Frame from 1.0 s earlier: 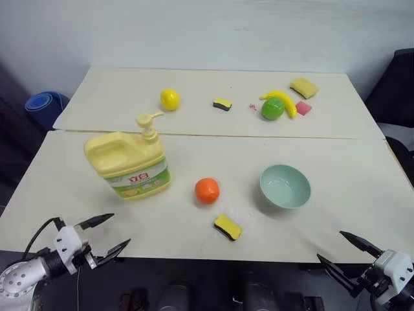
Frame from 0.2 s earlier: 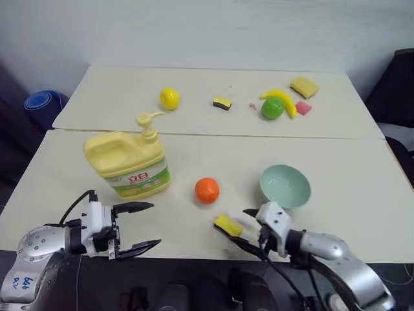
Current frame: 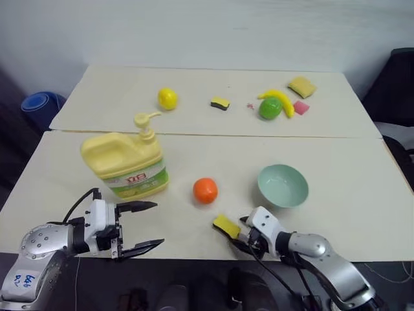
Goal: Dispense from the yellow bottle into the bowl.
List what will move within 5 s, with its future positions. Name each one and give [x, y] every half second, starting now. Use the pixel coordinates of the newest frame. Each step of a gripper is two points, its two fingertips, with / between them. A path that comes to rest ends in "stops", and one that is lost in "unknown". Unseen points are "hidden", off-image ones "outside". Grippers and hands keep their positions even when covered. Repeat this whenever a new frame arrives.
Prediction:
yellow and black sponge: [226, 227] [234, 210] [348, 186] [340, 191] [338, 195] [332, 192] stops
orange fruit: [205, 190] [207, 190] [202, 190] [203, 190] [205, 190] [195, 192] [193, 178] [337, 161] [357, 176] [359, 183] [361, 184]
light green bowl: [283, 186] [285, 187] [279, 185] [281, 185] [283, 186] [278, 184] stops
yellow pump bottle: [127, 161] [129, 161] [124, 163] [124, 162] [126, 161] [119, 163] [116, 165] [121, 163] [117, 165] [119, 164] [120, 164]
left gripper: [158, 204]/[165, 239] [164, 202]/[171, 238] [172, 189]/[182, 220] [160, 187]/[172, 216] [144, 188]/[158, 214] [145, 188]/[160, 214] [146, 188]/[161, 214] [174, 187]/[185, 216] [175, 183]/[185, 213] [171, 185]/[182, 214] [167, 185]/[179, 214]
right gripper: [239, 219]/[228, 239] [246, 209]/[237, 220] [360, 190]/[348, 197] [287, 185]/[277, 200] [205, 178]/[198, 204] [199, 181]/[191, 207] [199, 168]/[185, 191] [343, 153]/[318, 170] [360, 168]/[338, 180] [359, 167]/[336, 183] [316, 169]/[300, 190]

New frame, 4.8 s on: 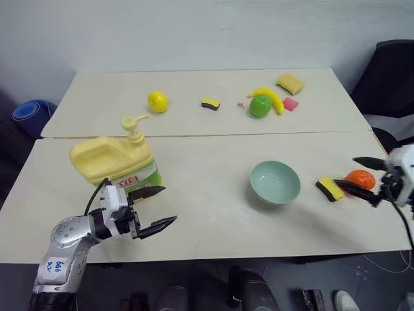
light green bowl: [276, 183] [281, 183] [245, 166] [204, 141] [169, 118] [164, 117] [163, 116] [162, 118] [165, 120] [208, 143] [238, 167]
left gripper: [166, 187]/[177, 216] [169, 182]/[182, 210] [133, 163]/[148, 189] [115, 133]/[126, 149] [125, 103]/[128, 106] [137, 102]/[139, 105] [141, 105]/[143, 108] [141, 108]/[143, 111] [145, 107]/[147, 110] [161, 145]/[163, 148] [164, 184]/[168, 193]
right gripper: [352, 159]/[332, 180] [261, 185]/[252, 204] [236, 179]/[232, 191] [203, 161]/[201, 168] [171, 136]/[170, 146] [165, 134]/[164, 144] [163, 132]/[162, 142] [163, 133]/[162, 143] [167, 136]/[165, 145] [207, 158]/[204, 166] [233, 180]/[232, 192]

